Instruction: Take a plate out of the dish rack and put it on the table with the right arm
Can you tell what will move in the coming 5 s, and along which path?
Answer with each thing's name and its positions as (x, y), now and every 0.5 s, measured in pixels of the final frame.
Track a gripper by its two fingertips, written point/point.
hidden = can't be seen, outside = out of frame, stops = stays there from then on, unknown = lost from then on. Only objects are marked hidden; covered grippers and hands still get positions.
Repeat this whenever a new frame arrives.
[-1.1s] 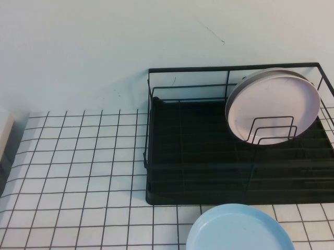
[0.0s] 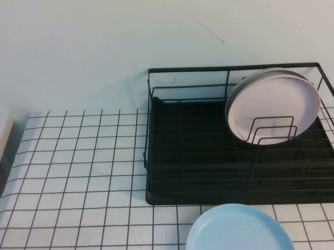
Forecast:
pink plate: (274, 110) (274, 110) (274, 110) (274, 110) (274, 110) (273, 110) (273, 109) (273, 109) (275, 102) (281, 89) (266, 152)
robot gripper: outside outside outside outside (327, 128)/(333, 106) (311, 114)/(318, 91) (296, 102)/(304, 79) (289, 97)/(297, 77) (298, 79)/(302, 75) (319, 62)/(322, 66) (313, 136)/(316, 140)

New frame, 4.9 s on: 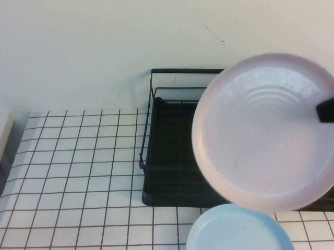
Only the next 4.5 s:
pink plate: (268, 132) (259, 232) (252, 235) (244, 237) (241, 248) stops
robot gripper: (317, 112)/(319, 116) (299, 233)/(302, 236) (290, 228)/(293, 232) (280, 222)/(284, 228) (312, 174)/(315, 181) outside outside outside outside outside

